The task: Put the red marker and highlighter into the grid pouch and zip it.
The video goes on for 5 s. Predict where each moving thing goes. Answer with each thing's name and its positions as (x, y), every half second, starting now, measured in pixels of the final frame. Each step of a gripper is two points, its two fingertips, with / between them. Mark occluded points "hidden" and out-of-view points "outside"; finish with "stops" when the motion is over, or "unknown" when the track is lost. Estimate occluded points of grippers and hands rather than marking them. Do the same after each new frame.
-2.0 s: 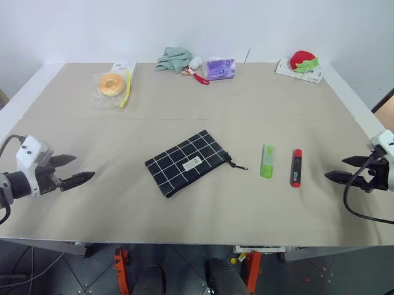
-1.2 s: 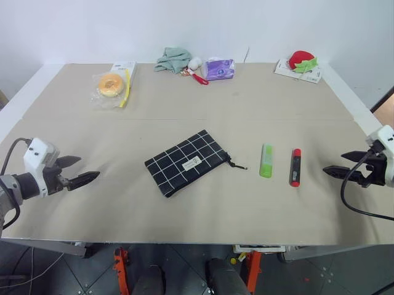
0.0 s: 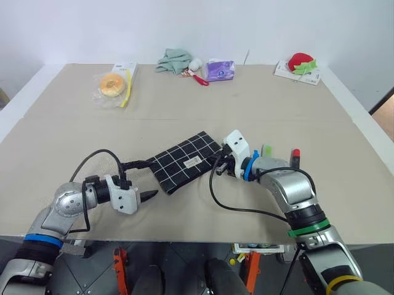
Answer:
black grid pouch: (187, 163) (186, 163) (185, 162) (184, 161) (183, 161) (183, 162) (183, 162) (184, 160) (181, 155) stops
left gripper: (155, 162)/(158, 191) (180, 165)/(179, 189) (186, 175)/(185, 179) (183, 174)/(182, 177) (181, 172)/(180, 177) (174, 168)/(170, 182) (176, 168)/(175, 182) (179, 170)/(178, 176) (180, 169)/(179, 171) stops
right gripper: (207, 160)/(209, 157) (206, 163)/(208, 160) (205, 165)/(207, 162) (203, 165)/(206, 162) (203, 165)/(205, 162) (203, 165)/(205, 162) (203, 165)/(205, 162) (204, 165)/(206, 162) (211, 148)/(223, 141) (217, 167)/(235, 154) (219, 161)/(222, 157)

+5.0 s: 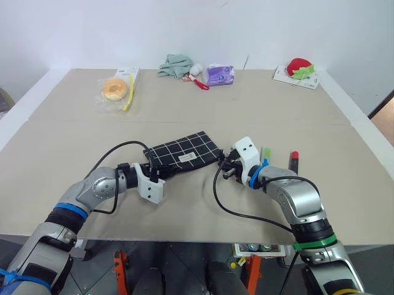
black grid pouch: (182, 155) (183, 156) (183, 157) (183, 157) (185, 158) (187, 158) (188, 155) (191, 152) (200, 152) (203, 151) (206, 151)
red and black marker: (294, 170) (294, 170) (295, 170) (295, 170) (297, 171) (298, 171) (300, 172) (303, 174) (303, 174) (300, 139) (267, 141)
green highlighter: (265, 163) (266, 163) (266, 163) (267, 163) (267, 164) (268, 164) (271, 165) (274, 166) (274, 166) (273, 165) hidden
left gripper: (182, 168)/(180, 171) (182, 168)/(180, 170) (182, 168)/(180, 170) (182, 167)/(180, 169) (182, 167)/(181, 169) (182, 166)/(181, 168) (184, 165)/(183, 168) (188, 165)/(187, 167) (195, 164)/(193, 166) (197, 162)/(196, 165) (200, 162)/(199, 164)
right gripper: (219, 161)/(222, 157) (210, 167)/(212, 163) (203, 171)/(206, 167) (195, 175)/(197, 171) (193, 177)/(195, 173) (185, 175)/(188, 171) (206, 166)/(214, 162) (263, 140)/(283, 139) (294, 164)/(305, 163) (297, 146)/(307, 141) (269, 148)/(274, 141)

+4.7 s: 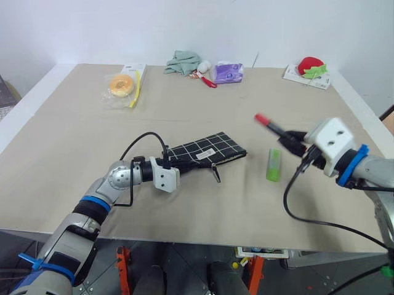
black grid pouch: (204, 151) (206, 151) (208, 151) (208, 151) (211, 148) (217, 143) (219, 145) stops
red and black marker: (277, 130) (260, 149) (242, 159) (232, 154) (226, 148) (228, 141) (230, 143) (231, 143) (230, 143) hidden hidden
green highlighter: (274, 165) hidden hidden hidden (274, 165) (274, 165) (274, 161) (267, 132) (256, 141) (232, 147) (217, 147)
left gripper: (199, 162)/(198, 165) (200, 161)/(199, 164) (202, 161)/(201, 163) (206, 159)/(205, 161) (208, 155)/(207, 157) (206, 147)/(206, 150) stops
right gripper: (278, 139)/(286, 132) (262, 155)/(266, 148) (244, 163)/(246, 156) (230, 161)/(232, 152) (232, 156)/(241, 147) (258, 147)/(284, 143) (268, 164)/(284, 160) (270, 145)/(279, 136) (264, 151)/(268, 138) (242, 154)/(244, 142) (223, 156)/(227, 138)

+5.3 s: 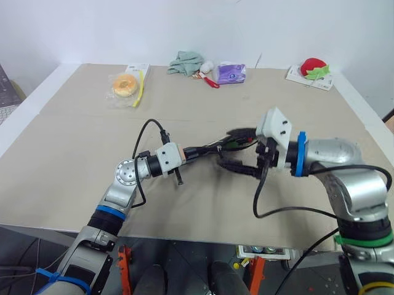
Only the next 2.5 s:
black grid pouch: (222, 144) (222, 144) (222, 146) (223, 145) (219, 150) (210, 159)
left gripper: (210, 148)/(210, 151) (210, 148)/(210, 151) (210, 148)/(210, 151) (210, 149)/(209, 152) (205, 151)/(206, 160) (191, 149)/(198, 178)
right gripper: (217, 162)/(226, 133) (217, 175)/(231, 155) (222, 161)/(228, 154) (253, 144)/(256, 141) (270, 134)/(277, 129) (280, 138)/(302, 125)

